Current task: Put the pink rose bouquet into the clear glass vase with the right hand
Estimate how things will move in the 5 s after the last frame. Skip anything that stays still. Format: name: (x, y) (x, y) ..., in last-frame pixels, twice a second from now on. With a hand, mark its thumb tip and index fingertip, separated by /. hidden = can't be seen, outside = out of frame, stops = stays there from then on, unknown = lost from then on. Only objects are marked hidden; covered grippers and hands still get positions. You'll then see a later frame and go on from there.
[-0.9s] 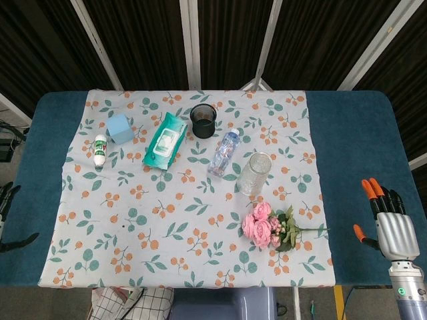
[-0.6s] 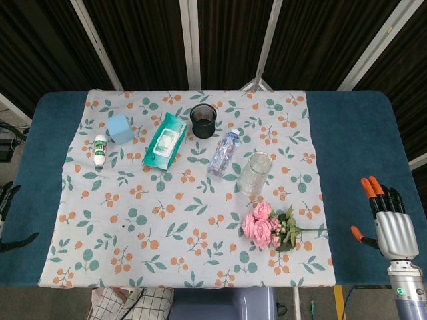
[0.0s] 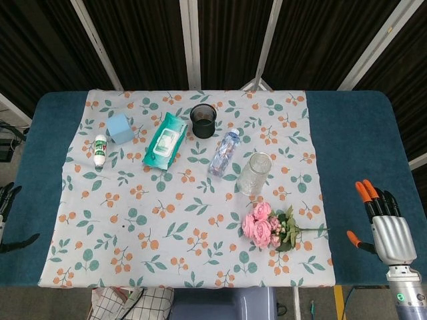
pink rose bouquet: (273, 228) (273, 228) (273, 228) (273, 231) (275, 237) (288, 218) (330, 175) (342, 139) (313, 136) (304, 131) (297, 128)
right robot hand: (348, 232)/(357, 183) (321, 246)/(320, 196) (288, 247)/(282, 200) (273, 247)/(265, 209) (275, 245)/(269, 219) (294, 229)/(289, 196) (344, 187)/(340, 147) (360, 153)/(366, 108) (322, 151)/(324, 112) (309, 147)/(311, 110) (298, 145)/(297, 109)

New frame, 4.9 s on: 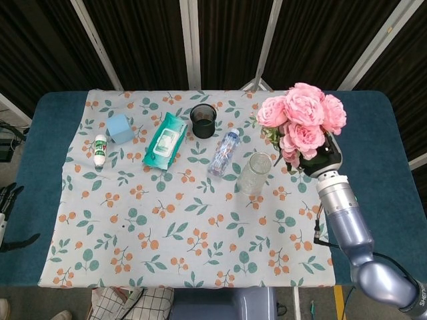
pink rose bouquet: (300, 128) (283, 126) (275, 126) (281, 132) (280, 142) (265, 145) (261, 145) (262, 149) (262, 153) (272, 154) (282, 155)
right robot hand: (302, 145)/(300, 109) (284, 142)/(282, 109) (277, 141)/(274, 110) (284, 147)/(282, 116) (285, 157)/(282, 126) (273, 158)/(271, 127) (270, 158)/(269, 127) (272, 162)/(274, 128) (274, 166)/(277, 133) (278, 171)/(286, 143) (283, 177)/(299, 153)

